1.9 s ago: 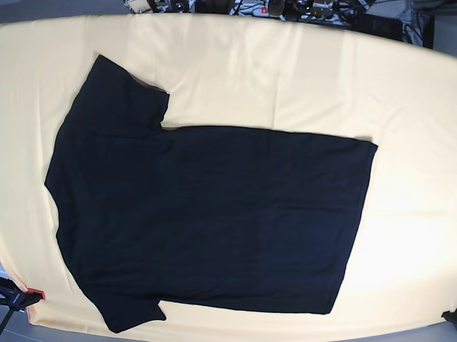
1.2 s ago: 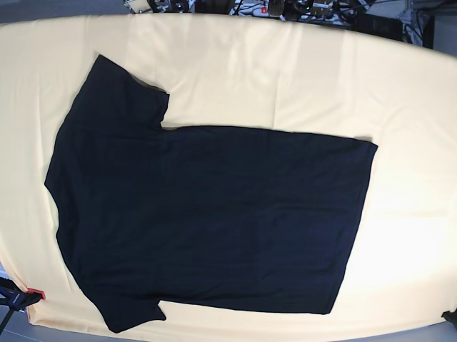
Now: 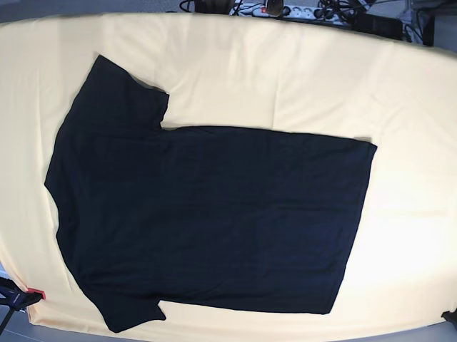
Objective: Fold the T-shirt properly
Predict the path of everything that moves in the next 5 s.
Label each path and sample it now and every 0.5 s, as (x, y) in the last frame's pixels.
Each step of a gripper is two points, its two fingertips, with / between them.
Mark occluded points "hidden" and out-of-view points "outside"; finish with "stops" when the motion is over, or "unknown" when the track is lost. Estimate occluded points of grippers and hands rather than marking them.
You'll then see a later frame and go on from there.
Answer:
dark navy T-shirt: (194, 206) (194, 206) (194, 206) (194, 206) (193, 207) (192, 208) (192, 208) (193, 202) (190, 162) (191, 139) (191, 158)
robot's left gripper: outside (336, 11)/(336, 11) (339, 76)/(339, 76) (354, 124)/(352, 118) (341, 164)/(339, 141) (329, 159)/(329, 158) (330, 160)/(330, 159) (336, 142)/(336, 140) (349, 102)/(349, 101) (349, 63)/(350, 61) (332, 113)/(333, 111)
robot's right gripper: outside outside (122, 59)/(121, 60) (143, 107)/(141, 108) (140, 99)/(138, 100) (136, 99)/(135, 100) (146, 74)/(125, 93) (107, 94)/(106, 96) (101, 25)/(100, 27) (98, 21)/(97, 22) (92, 106)/(90, 108)

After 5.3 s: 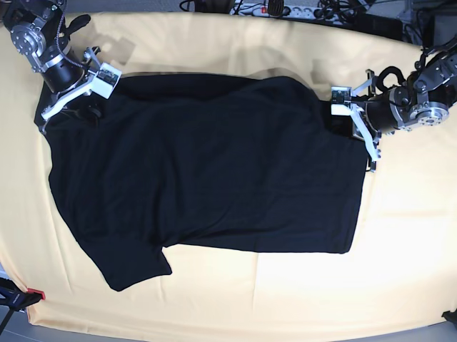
dark navy T-shirt: (191, 169) (191, 175) (191, 177) stops
robot's left gripper: (323, 131)/(323, 129) (318, 153)/(318, 152) (325, 174)/(321, 150) (332, 151)/(329, 119) (329, 124)/(332, 92) (335, 154)/(333, 124) (343, 162)/(342, 133) (351, 179)/(345, 151) (356, 188)/(348, 159) (346, 155)/(343, 131) (344, 143)/(344, 142)
robot's right gripper: (97, 124)/(96, 126) (93, 142)/(91, 144) (81, 166)/(55, 187) (84, 139)/(61, 164) (105, 79)/(86, 108) (105, 81)/(85, 109) (105, 81)/(85, 109) (105, 81)/(85, 109) (105, 81)/(85, 109) (105, 81)/(85, 109) (96, 83)/(81, 106)

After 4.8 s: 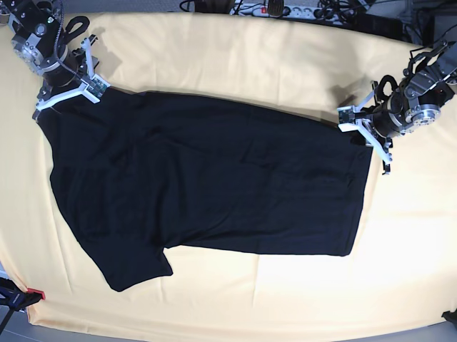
dark navy T-shirt: (190, 180) (190, 180) (190, 179) (191, 170) (190, 137) (190, 115) (191, 107) stops
robot's left gripper: (344, 143)/(344, 142) (344, 143)/(344, 142) (344, 143)/(344, 142) (346, 117)/(346, 115) (351, 80)/(351, 78) (352, 37)/(352, 35) (353, 51)/(361, 21) (362, 46)/(369, 23) (360, 111)/(360, 111) (384, 209)/(383, 209) (398, 185)/(397, 185)
robot's right gripper: (96, 92)/(83, 110) (93, 75)/(78, 98) (74, 91)/(68, 100) (53, 97)/(52, 98) (57, 55)/(57, 57) (52, 22)/(52, 24) (54, 24)/(39, 50) (34, 39)/(22, 57) (19, 116)/(18, 117) (41, 149)/(40, 150) (45, 168)/(44, 169)

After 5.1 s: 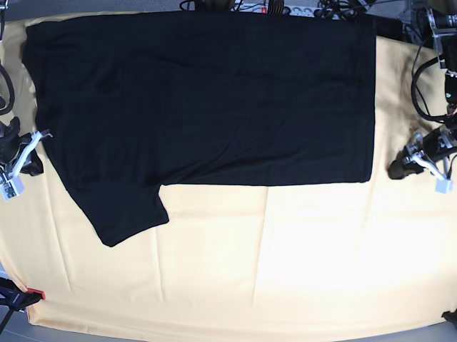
dark navy T-shirt: (191, 107) (192, 108) (195, 110) (204, 118) (204, 118) (204, 118) (204, 118) (205, 122) (209, 130) (210, 129) (209, 120)
robot's left gripper: (391, 178)/(386, 179) (349, 172)/(339, 173) (353, 187)/(352, 187) (358, 203)/(357, 203) (357, 203)/(357, 203) (357, 203)/(356, 203) (357, 204)/(356, 204) (354, 206)/(353, 206) (360, 237)/(360, 237) (352, 223)/(351, 223) (365, 204)/(365, 204)
robot's right gripper: (44, 174)/(43, 174) (42, 182)/(41, 182) (35, 186)/(33, 187) (49, 197)/(30, 200) (62, 214)/(50, 209) (84, 208)/(73, 203) (100, 202)/(88, 199) (93, 206)/(92, 205) (90, 228)/(88, 228) (86, 204)/(85, 204) (79, 189)/(78, 190)

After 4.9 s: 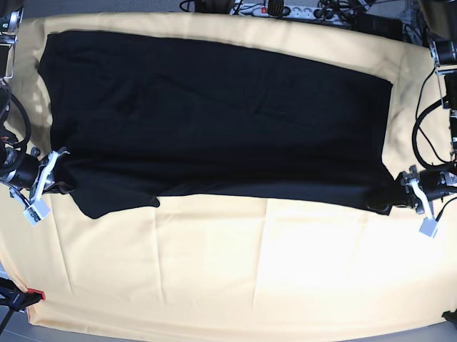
dark navy T-shirt: (209, 122) (207, 111) (201, 100) (199, 99) (198, 98) (198, 98) (198, 98) (199, 98) (203, 95) stops
robot's left gripper: (364, 209)/(363, 209) (371, 188)/(371, 187) (361, 152)/(361, 152) (368, 136)/(367, 135) (376, 126)/(364, 116) (375, 123)/(363, 112) (375, 123)/(363, 112) (375, 123)/(363, 112) (375, 123)/(363, 112) (375, 123)/(363, 113) (379, 128)/(367, 117)
robot's right gripper: (77, 192)/(76, 193) (74, 175)/(73, 176) (69, 159)/(68, 160) (65, 164)/(64, 165) (73, 159)/(55, 173) (99, 175)/(79, 186) (111, 170)/(90, 178) (113, 187)/(112, 187) (137, 136)/(136, 137) (116, 85)/(115, 87) (96, 80)/(92, 87)

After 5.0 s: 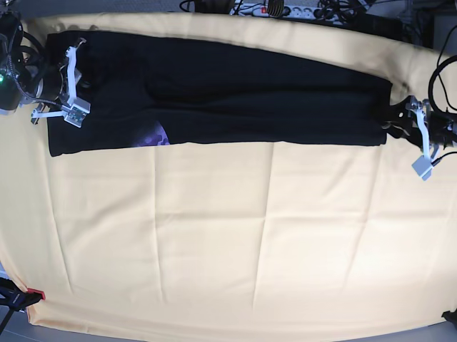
dark navy T-shirt: (204, 95) (204, 95) (204, 95) (205, 96) (205, 97) (205, 97) (205, 99) (247, 104) (259, 105) (249, 103) (240, 101)
robot's left gripper: (379, 128)/(367, 117) (387, 132)/(375, 121) (393, 146)/(380, 135) (408, 130)/(393, 127) (375, 121)/(362, 120) (356, 109)/(354, 108) (361, 119)/(360, 118) (407, 130)/(405, 130) (417, 136)/(416, 135) (380, 123)/(378, 122) (333, 114)/(331, 111)
robot's right gripper: (96, 80)/(92, 87) (99, 64)/(91, 85) (122, 106)/(121, 107) (121, 102)/(121, 102) (121, 102)/(121, 103) (122, 103)/(121, 103) (135, 103)/(123, 113) (118, 116)/(105, 128) (118, 118)/(104, 130) (124, 122)/(111, 133) (127, 122)/(113, 133)

